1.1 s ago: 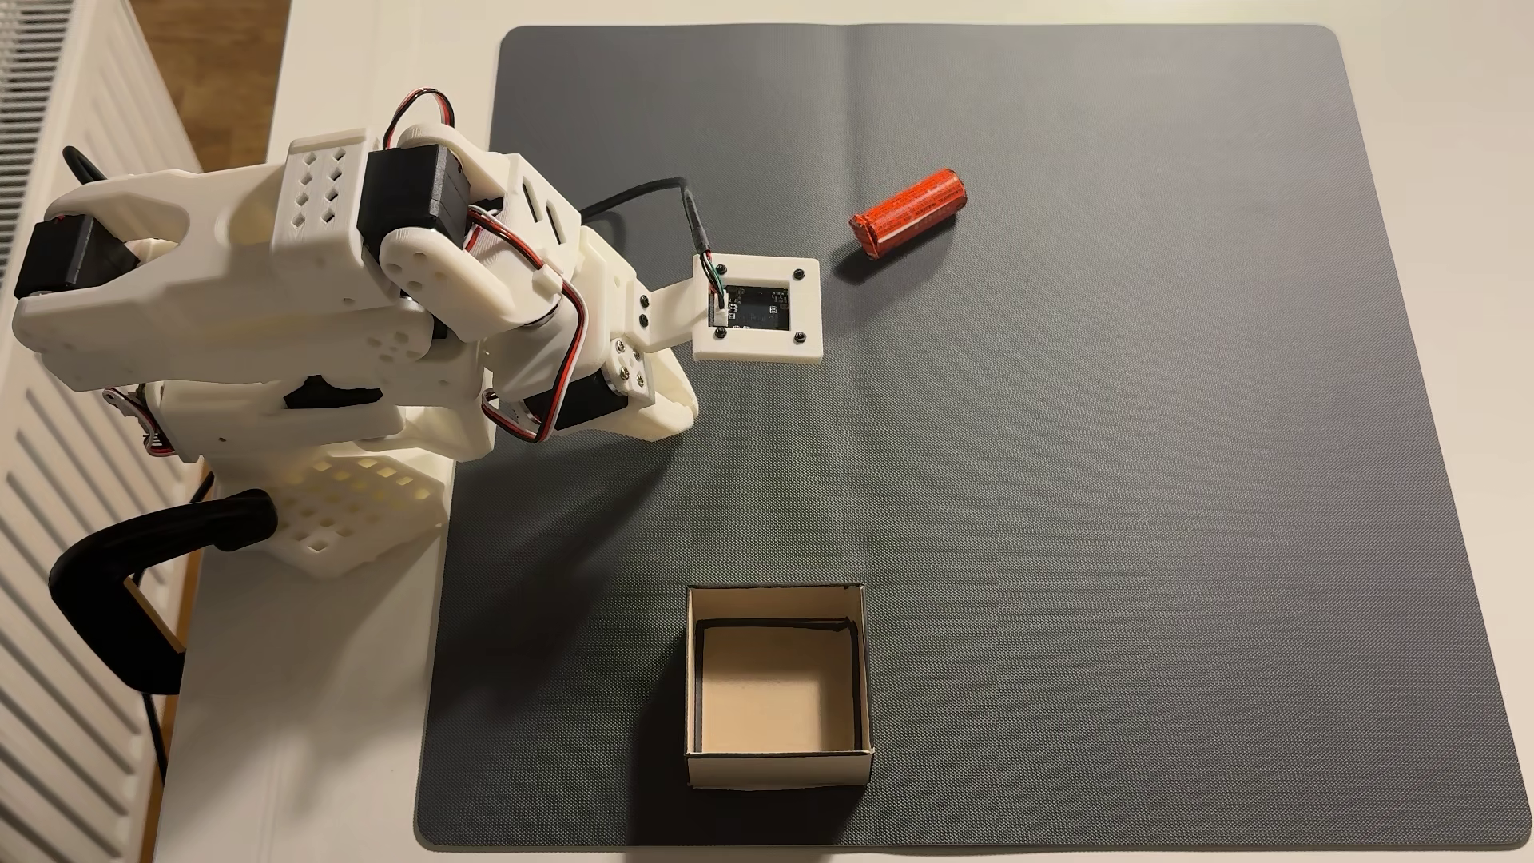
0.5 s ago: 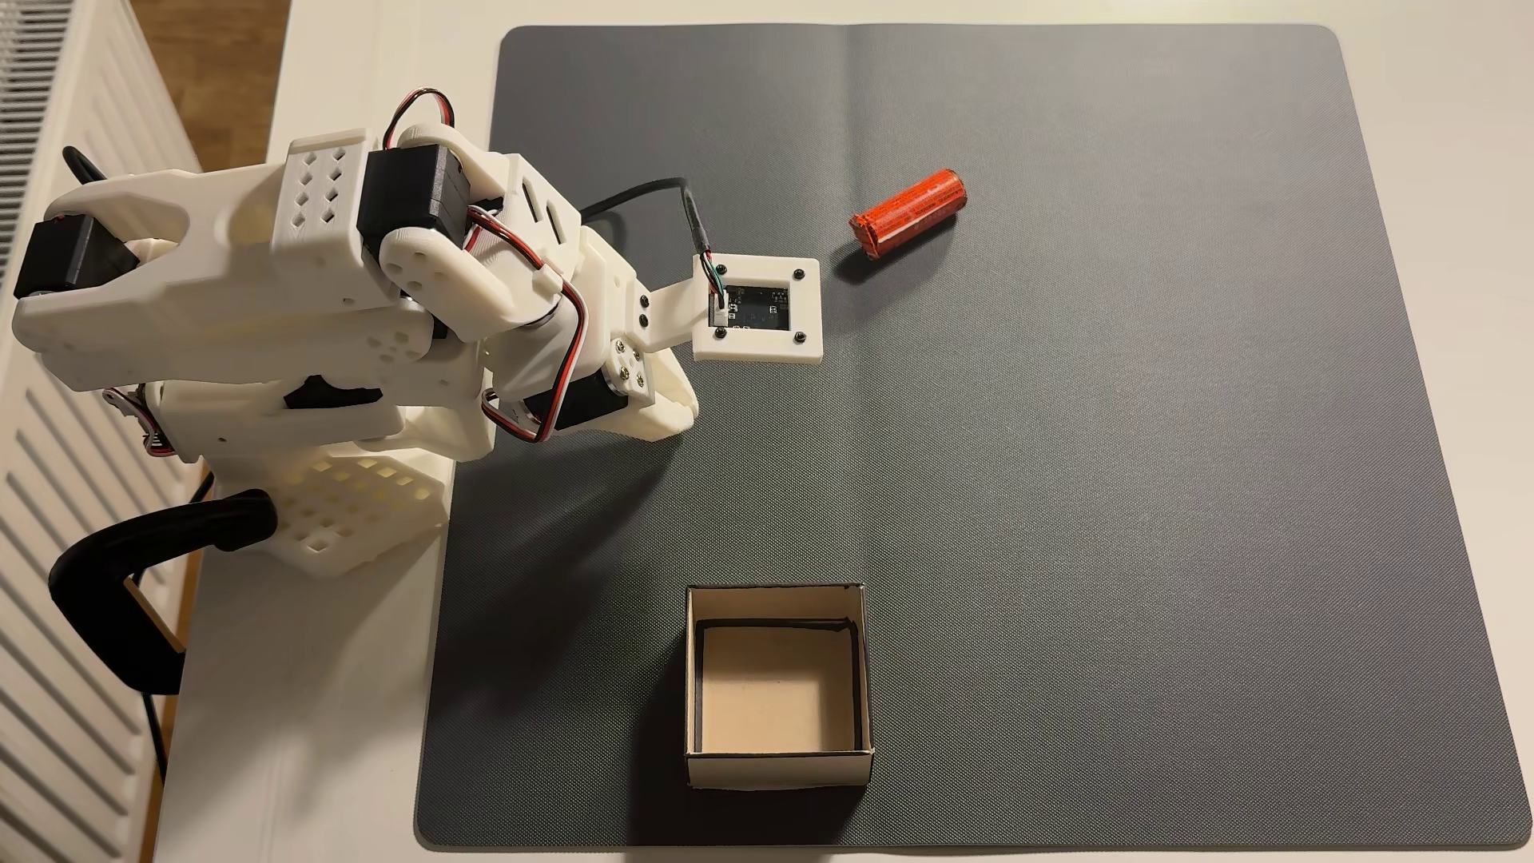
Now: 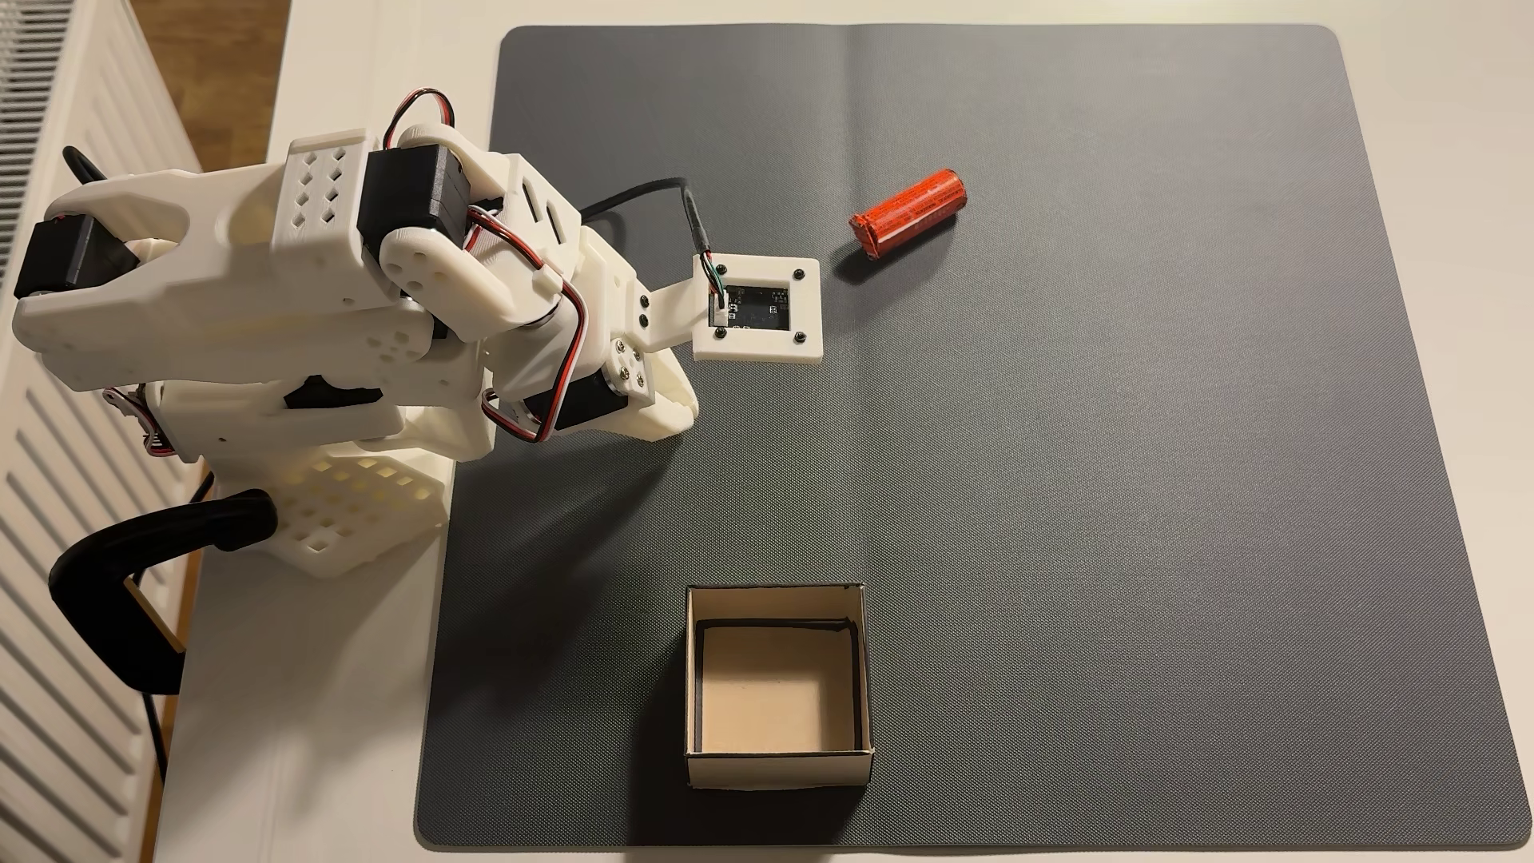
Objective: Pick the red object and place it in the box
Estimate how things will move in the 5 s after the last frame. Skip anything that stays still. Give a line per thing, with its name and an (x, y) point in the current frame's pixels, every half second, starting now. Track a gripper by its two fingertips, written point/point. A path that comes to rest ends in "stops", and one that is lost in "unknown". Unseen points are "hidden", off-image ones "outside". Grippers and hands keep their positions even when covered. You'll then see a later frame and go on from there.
red cylindrical battery: (908, 213) (908, 213) (908, 213) (908, 213) (910, 215) (913, 217) (915, 220) (919, 222) (924, 221) (935, 230) (828, 414)
gripper: (737, 430)/(737, 430) (737, 430)/(737, 430) (792, 316)/(792, 316) (837, 197)/(837, 197) (948, 185)/(885, 212) (951, 185)/(840, 238) (947, 200)/(875, 234) (950, 227)/(903, 248) (960, 225)/(937, 235) (997, 227)/(972, 241) (899, 438)/(872, 449)

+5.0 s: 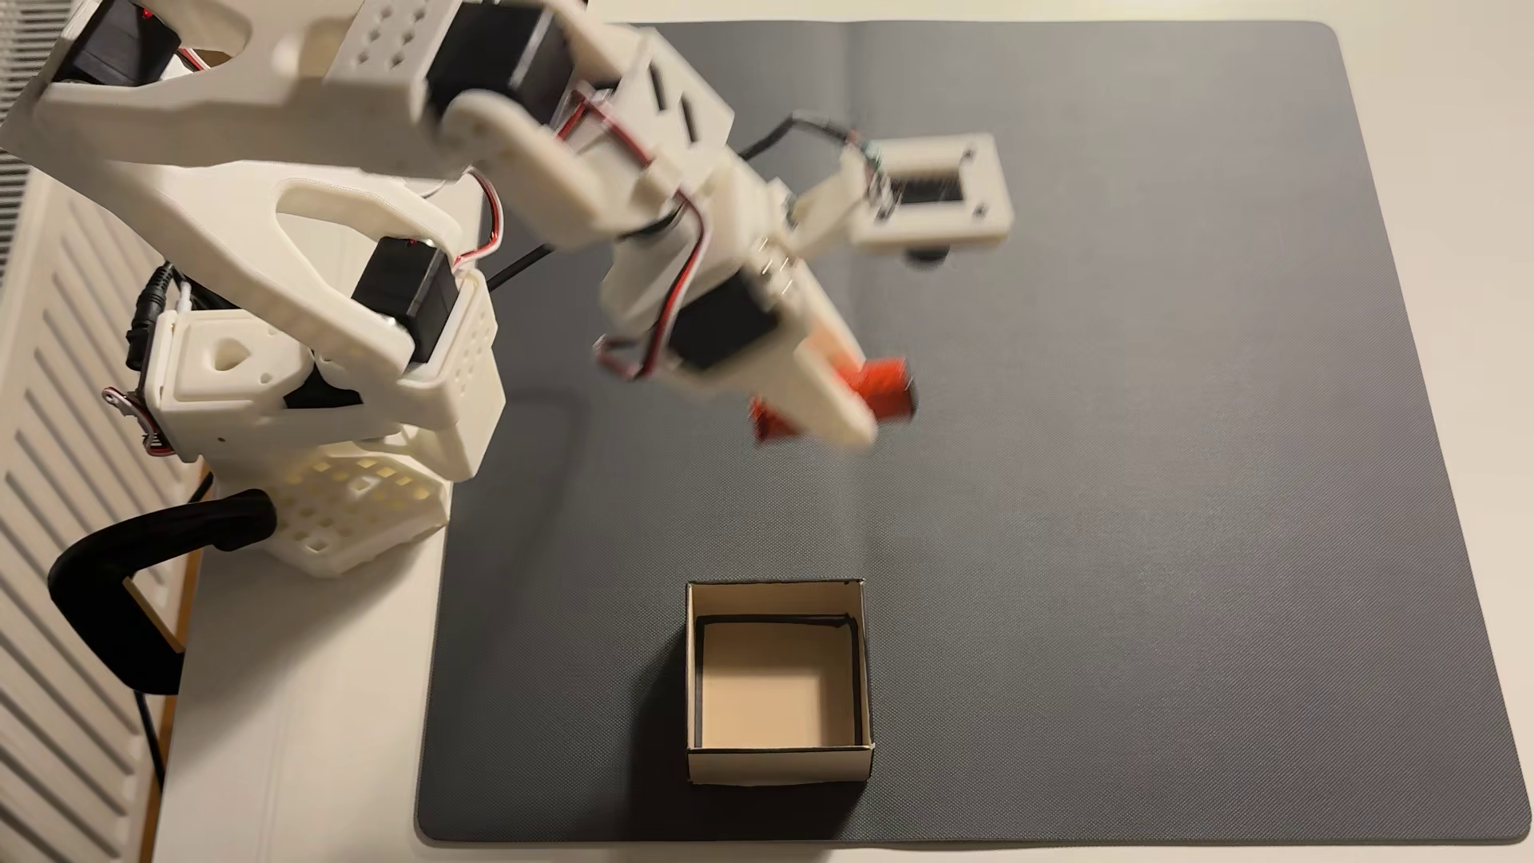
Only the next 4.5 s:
red cylindrical battery: (834, 403) (746, 576) (747, 619) (772, 668) stops
gripper: (911, 417)/(884, 429) (823, 600)/(799, 604) (826, 646)/(804, 650) (827, 646)/(790, 653) (870, 539)/(833, 540) (854, 323)/(854, 323) (807, 379)/(807, 379) (748, 437)/(748, 437) stops

